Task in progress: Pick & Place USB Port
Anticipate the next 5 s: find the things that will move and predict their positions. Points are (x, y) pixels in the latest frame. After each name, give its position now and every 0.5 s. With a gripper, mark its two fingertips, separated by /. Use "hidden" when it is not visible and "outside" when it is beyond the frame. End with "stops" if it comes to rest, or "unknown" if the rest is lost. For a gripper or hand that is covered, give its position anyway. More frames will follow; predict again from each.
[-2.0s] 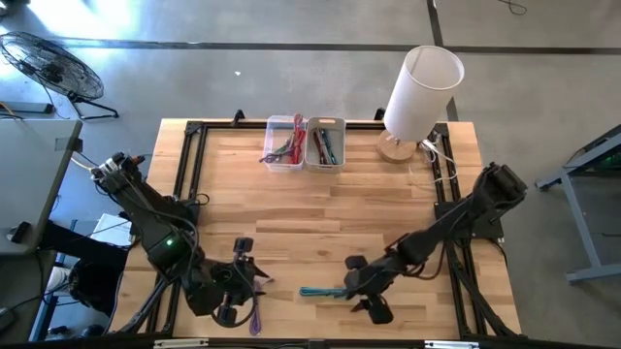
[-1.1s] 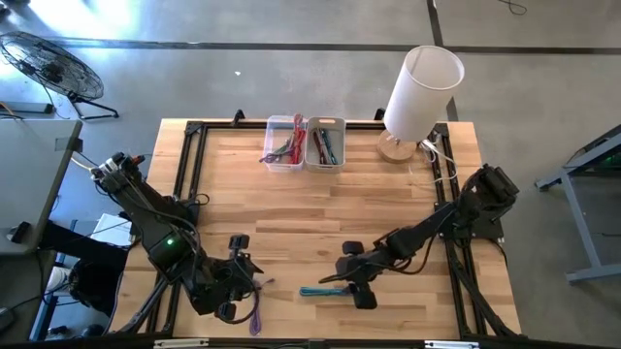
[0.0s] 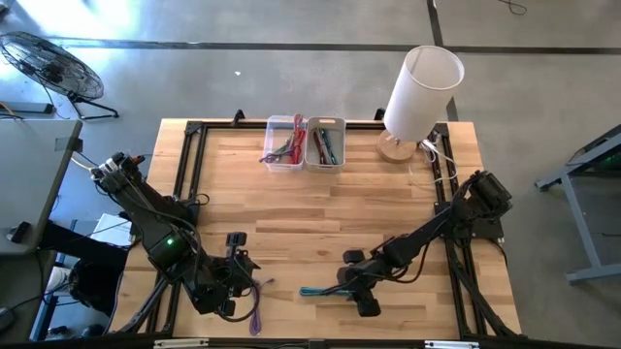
teal coiled USB cable: (326, 292) (319, 295) (319, 264) (320, 206) (327, 143) (333, 117) (332, 119) (323, 134) (321, 146) stops
robot's left gripper: (261, 269)/(258, 283) (260, 269)/(258, 283) (262, 264)/(261, 278) (265, 213)/(272, 224) (248, 170)/(256, 179) (237, 138)/(240, 148) (249, 136)/(251, 147) (251, 139)/(252, 150) (245, 141)/(244, 152) (242, 198)/(241, 209) (252, 246)/(257, 256)
robot's right gripper: (347, 301)/(344, 291) (340, 301)/(337, 292) (340, 283)/(340, 281) (335, 203)/(335, 202) (336, 159)/(337, 158) (338, 132)/(339, 131) (335, 133)/(336, 133) (327, 153)/(329, 153) (311, 155)/(318, 152) (306, 180)/(303, 174) (353, 231)/(342, 223)

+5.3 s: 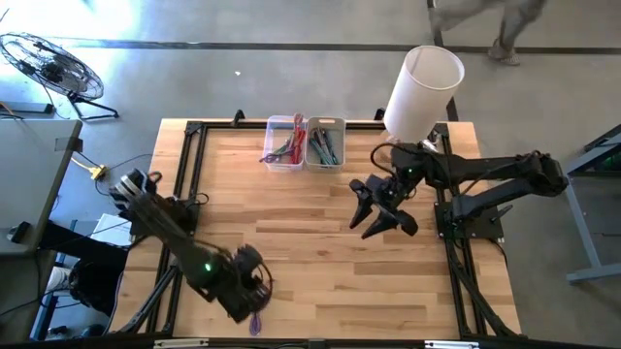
purple coiled USB cable: (256, 305) hidden (255, 306) (251, 305) (260, 244) (267, 147) (279, 128) (291, 131) (293, 137) stops
robot's left gripper: (252, 271)/(260, 279) (242, 291)/(251, 298) (251, 300)/(259, 306) (252, 303)/(254, 305) (261, 253)/(261, 254) (254, 138)/(255, 139) (287, 124)/(287, 125) (291, 126)/(292, 127) (289, 137)/(290, 138) (284, 139)/(287, 141) (288, 136)/(295, 141)
robot's right gripper: (360, 237)/(350, 228) (365, 252)/(354, 242) (370, 258)/(358, 249) (372, 261)/(360, 252) (378, 269)/(367, 258) (374, 239)/(367, 226) (370, 212)/(369, 198) (373, 211)/(372, 197) stops

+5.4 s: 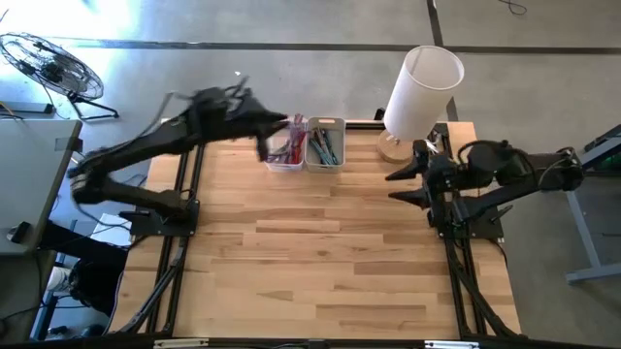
robot's left gripper: (290, 116)/(292, 121) (228, 140)/(228, 140) (217, 154)/(217, 154) (222, 164)/(222, 164) (234, 179)/(234, 179) (243, 201)/(243, 201) (247, 208)/(247, 208) (248, 209)/(248, 209) (249, 206)/(249, 206) (252, 195)/(252, 195) (253, 193)/(253, 193)
robot's right gripper: (387, 197)/(384, 182) (432, 154)/(432, 153) (487, 142)/(487, 142) (476, 165)/(476, 165) (440, 186)/(440, 186) (411, 199)/(411, 199) (393, 201)/(393, 201) (390, 196)/(390, 196) (390, 189)/(390, 189) stops

